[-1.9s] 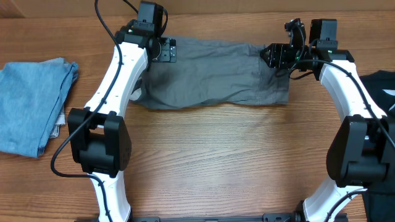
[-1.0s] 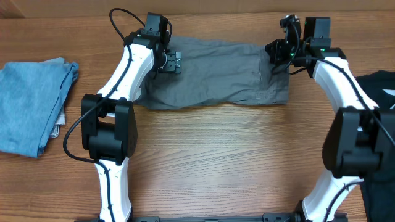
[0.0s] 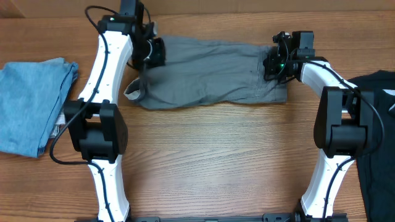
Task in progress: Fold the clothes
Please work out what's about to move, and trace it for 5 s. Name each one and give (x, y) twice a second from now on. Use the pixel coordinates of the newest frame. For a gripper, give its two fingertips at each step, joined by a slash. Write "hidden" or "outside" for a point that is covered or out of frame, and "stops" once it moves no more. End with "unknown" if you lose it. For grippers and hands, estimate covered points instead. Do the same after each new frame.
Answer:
grey shorts: (210, 73) (210, 73) (210, 73) (210, 73) (210, 73) (210, 73) (210, 73) (201, 73) (172, 72) (195, 73) (214, 74)
robot's left gripper: (164, 64)/(164, 64) (221, 88)/(222, 88) (192, 100)/(192, 100) (145, 96)/(146, 96) (122, 86)/(139, 78) (129, 87)/(151, 78) (155, 81)/(172, 77) (149, 77)/(150, 77) (119, 61)/(120, 60) (156, 50)/(157, 51) (210, 53)/(213, 54)
robot's right gripper: (265, 63)/(265, 63) (265, 63)/(265, 63) (265, 63)/(265, 63) (265, 63)/(265, 63) (265, 63)/(265, 63) (264, 63)/(265, 63) (265, 63)/(266, 63) (258, 67)/(258, 67) (239, 58)/(242, 57) (260, 52)/(263, 52) (262, 55)/(266, 54)

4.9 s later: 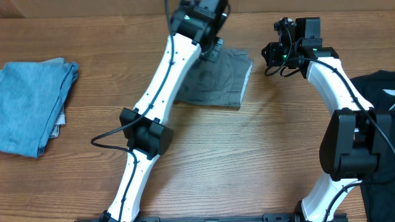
grey shorts: (213, 75) (220, 74) (221, 74) (222, 73) (224, 74) stops
robot's left gripper: (203, 50)/(205, 51) (214, 62)/(215, 63) (228, 73)/(229, 73) (234, 79)/(236, 80) (243, 74)/(257, 84) (214, 27)/(233, 34) (175, 50)/(193, 50) (179, 59)/(198, 59) (176, 59)/(195, 59) (181, 57)/(197, 57) (206, 61)/(208, 61)
robot's right gripper: (262, 53)/(267, 53) (254, 58)/(258, 58) (252, 65)/(256, 65) (253, 64)/(256, 64) (253, 64)/(256, 64) (270, 55)/(273, 56) (226, 47)/(229, 46) (208, 58)/(211, 57) (234, 83)/(236, 83) (242, 81)/(245, 80) (240, 84)/(243, 84)

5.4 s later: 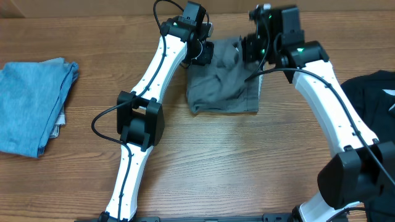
grey shorts: (223, 76) (225, 76) (226, 76) (229, 78) (235, 80) (239, 80) stops
robot's left gripper: (206, 60)/(206, 60) (205, 59)/(207, 59) (198, 57)/(212, 59) (201, 57)/(209, 58) (197, 57)/(205, 58) (212, 63)/(212, 63) (210, 64)/(211, 64) (210, 64)/(212, 64) (210, 64)/(213, 64) (209, 64)/(213, 64) (209, 59)/(215, 59)
robot's right gripper: (242, 40)/(242, 40) (232, 75)/(247, 74) (229, 51)/(256, 46) (221, 67)/(221, 67) (248, 84)/(248, 84) (240, 83)/(240, 83) (261, 71)/(261, 71) (237, 68)/(237, 68) (274, 66)/(274, 66) (248, 86)/(248, 86) (273, 93)/(273, 93)

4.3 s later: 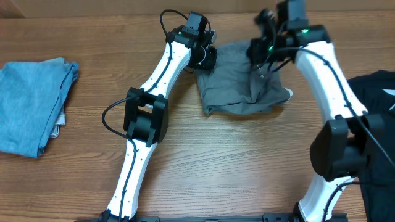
grey shorts: (239, 78) (241, 79) (242, 80) (242, 80) (242, 81) (241, 81) (241, 81) (241, 81) (241, 81) (243, 82) (217, 58)
robot's left gripper: (209, 64)/(213, 64) (209, 64)/(213, 65) (184, 64)/(206, 60) (214, 88)/(214, 88) (222, 100)/(222, 100) (218, 112)/(218, 112) (205, 55)/(206, 55) (198, 63)/(204, 61) (190, 84)/(209, 77) (225, 89)/(228, 89) (208, 62)/(208, 62)
robot's right gripper: (249, 54)/(249, 54) (274, 93)/(274, 93) (269, 96)/(270, 96) (268, 96)/(270, 96) (267, 96)/(269, 96) (267, 96)/(269, 97) (266, 96)/(269, 96) (266, 96)/(269, 96) (266, 96)/(269, 96) (266, 96)/(268, 96) (273, 60)/(302, 64)

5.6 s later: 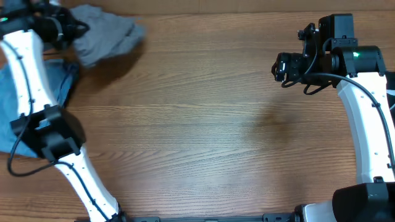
grey shorts: (104, 35) (23, 35) (29, 60) (32, 82) (30, 89) (28, 96) stops
robot's left gripper: (87, 28)/(87, 28) outside (6, 54)/(7, 54) (10, 98)/(19, 85) (7, 118)/(27, 91) (7, 105)/(8, 105) (29, 121)/(29, 121) (25, 81)/(28, 73) (123, 60)/(150, 46) (129, 60)/(159, 48) (129, 60)/(159, 48)
robot's right gripper: (273, 71)/(301, 75) (272, 79)/(300, 82) (272, 79)/(300, 82) (272, 77)/(300, 80) (268, 76)/(297, 79) stops

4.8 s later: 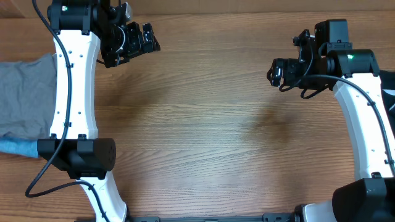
robot's left gripper: (129, 60)/(159, 48) (129, 60)/(159, 48) (129, 60)/(159, 48) (129, 60)/(159, 48) (129, 60)/(158, 48) (129, 60)/(158, 48) (129, 60)/(158, 48) (129, 60)/(158, 48) (129, 60)/(158, 48) (95, 59)/(135, 50) (40, 183)/(95, 189)
robot's right gripper: (268, 76)/(297, 80) (268, 76)/(297, 80) (274, 73)/(306, 76) (310, 157)/(353, 143) (302, 192)/(342, 173) (272, 135)/(306, 119) (268, 129)/(299, 119) stops

